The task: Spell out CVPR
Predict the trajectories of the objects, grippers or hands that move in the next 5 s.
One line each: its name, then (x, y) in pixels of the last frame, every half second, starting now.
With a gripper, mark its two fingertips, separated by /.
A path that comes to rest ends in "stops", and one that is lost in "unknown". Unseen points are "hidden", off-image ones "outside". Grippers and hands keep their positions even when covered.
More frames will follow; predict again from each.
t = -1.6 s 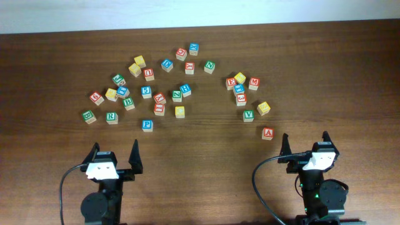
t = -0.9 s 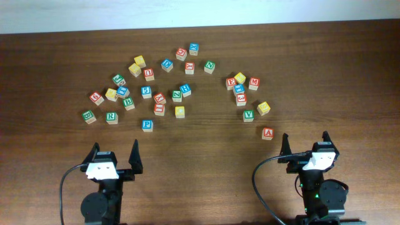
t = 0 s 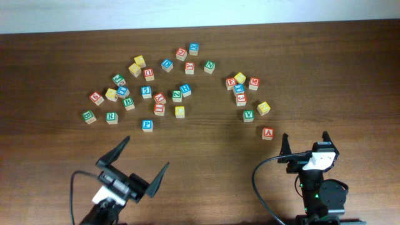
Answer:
robot's left gripper: (130, 137)/(164, 160) (153, 84)/(172, 123) (135, 87)/(165, 98) (125, 107)/(155, 104) (125, 113)/(155, 109) (132, 115)/(160, 111) (109, 119)/(138, 106) (119, 128)/(149, 118) (127, 132)/(159, 125) (168, 119)/(197, 116) (167, 115)/(189, 113)

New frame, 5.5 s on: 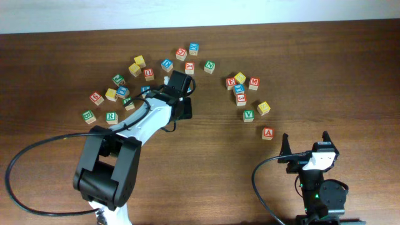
robot's left gripper: (172, 111)/(186, 110) (174, 113)/(183, 112) (173, 114)/(182, 114) (174, 112)/(181, 112) (172, 160)/(179, 160) (176, 155)/(183, 155) (173, 153)/(182, 152) (171, 152)/(185, 151) (159, 125)/(186, 121) (108, 117)/(138, 102) (109, 117)/(138, 102)

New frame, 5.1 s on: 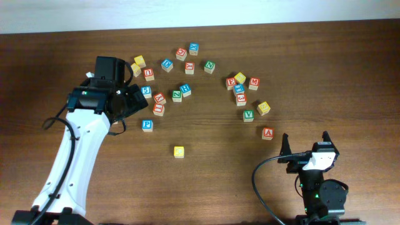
robot's left gripper: (109, 117)/(138, 101) (79, 143)/(103, 118) stops
robot's right gripper: (285, 135)/(318, 134) (285, 135)/(318, 134) (265, 160)/(271, 140) (264, 117)/(291, 121) (241, 121)/(263, 121) (237, 117)/(255, 116) (237, 115)/(255, 113) (240, 119)/(250, 117) (243, 119)/(248, 118) (209, 136)/(215, 135) (192, 149)/(198, 148)

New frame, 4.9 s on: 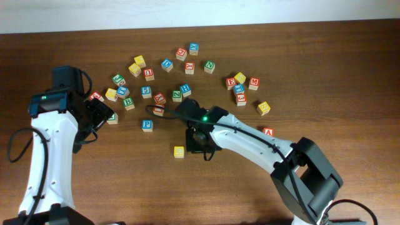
blue P block: (148, 126) (148, 126) (148, 126) (148, 126) (148, 126) (148, 126) (148, 126) (148, 126) (148, 126) (148, 126) (168, 114)
robot's left gripper: (81, 143)/(104, 118) (81, 143)/(104, 118) (81, 143)/(104, 118) (81, 143)/(104, 118) (81, 143)/(104, 118) (81, 142)/(104, 118) (124, 129)/(154, 121) (135, 128)/(158, 128) (140, 124)/(153, 125) (143, 126)/(151, 126) (145, 125)/(151, 126)
robot's right gripper: (196, 148)/(203, 148) (193, 151)/(199, 151) (191, 151)/(200, 150) (194, 133)/(206, 133) (276, 82)/(306, 94) (289, 81)/(319, 94) stops

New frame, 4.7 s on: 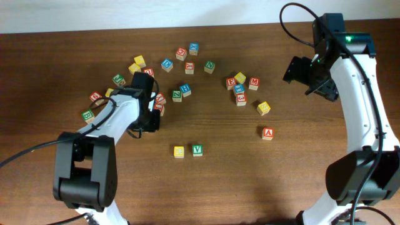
blue P block: hidden (168, 114) hidden hidden hidden hidden (217, 149) stops
robot's left gripper: (144, 128)/(151, 128) (167, 114)/(172, 114) (218, 143)/(223, 143) (215, 151)/(220, 151) (213, 151)/(220, 151) (209, 146)/(222, 146) (128, 109)/(158, 96) (83, 142)/(109, 122) (80, 142)/(104, 120) (64, 151)/(82, 124) (82, 140)/(102, 115)

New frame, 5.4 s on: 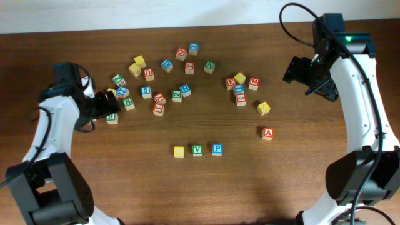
green R block: (112, 118) (112, 118) (112, 118) (112, 118) (131, 111) (199, 124) hidden hidden hidden (234, 148) (234, 148)
robot's left gripper: (90, 118)/(117, 107) (100, 115)/(120, 111) (106, 117)/(119, 115) (109, 117)/(116, 115) (113, 116)/(119, 114) (202, 121)/(206, 120) (235, 139)/(241, 139) (232, 143)/(239, 143) (230, 144)/(239, 144) (189, 102)/(215, 98) (112, 121)/(145, 104)

